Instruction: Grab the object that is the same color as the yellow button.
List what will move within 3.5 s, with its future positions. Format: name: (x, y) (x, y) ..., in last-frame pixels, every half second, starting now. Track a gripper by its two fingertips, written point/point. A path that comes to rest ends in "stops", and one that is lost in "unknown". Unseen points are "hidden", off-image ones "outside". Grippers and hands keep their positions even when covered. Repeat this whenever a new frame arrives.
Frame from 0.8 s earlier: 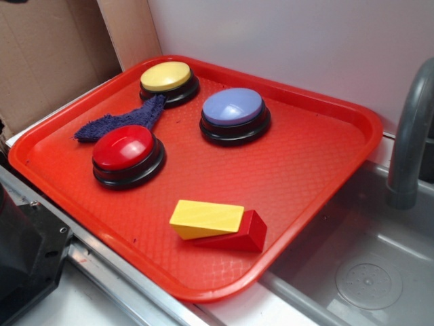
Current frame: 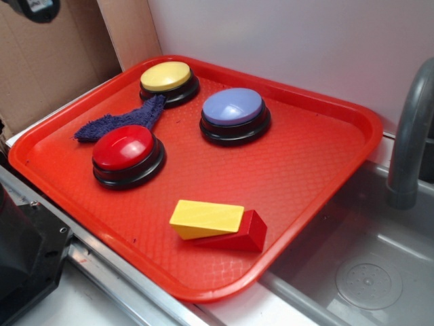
yellow wedge block: (205, 219) (205, 219) (205, 219) (205, 219) (205, 219) (209, 219) (200, 175) (172, 65)
robot's right gripper: outside/(48, 13) (110, 21)/(114, 50) (174, 90)/(155, 127) (189, 160)/(170, 207) (193, 194)/(177, 243) (196, 209)/(185, 245) (185, 187)/(180, 221) (137, 88)/(152, 111)

